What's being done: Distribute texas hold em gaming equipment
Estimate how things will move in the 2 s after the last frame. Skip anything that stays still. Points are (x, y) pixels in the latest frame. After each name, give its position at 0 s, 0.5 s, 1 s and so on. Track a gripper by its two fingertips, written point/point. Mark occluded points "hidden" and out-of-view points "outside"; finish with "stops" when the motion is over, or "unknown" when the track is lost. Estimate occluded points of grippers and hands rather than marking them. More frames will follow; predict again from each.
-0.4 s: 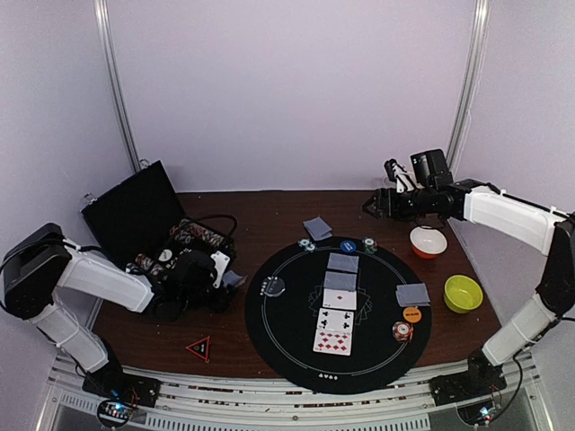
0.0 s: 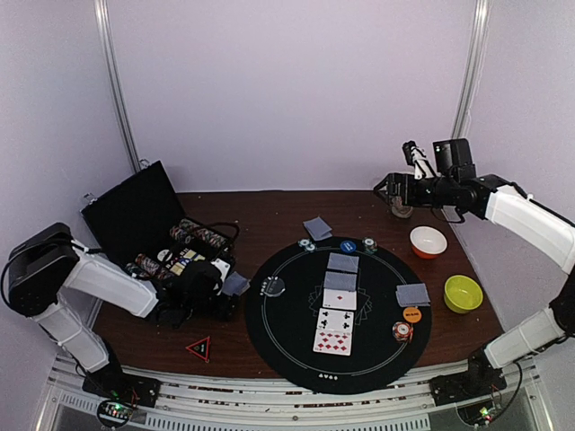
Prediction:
left gripper: (233, 272)/(236, 302) (218, 254)/(216, 277) (160, 229)/(160, 250) (153, 235)/(153, 257) (148, 241)/(147, 263)
right gripper: (375, 188)/(380, 195) (419, 175)/(424, 189) (444, 250)/(440, 268) (438, 242)/(435, 262) (433, 234)/(430, 256)

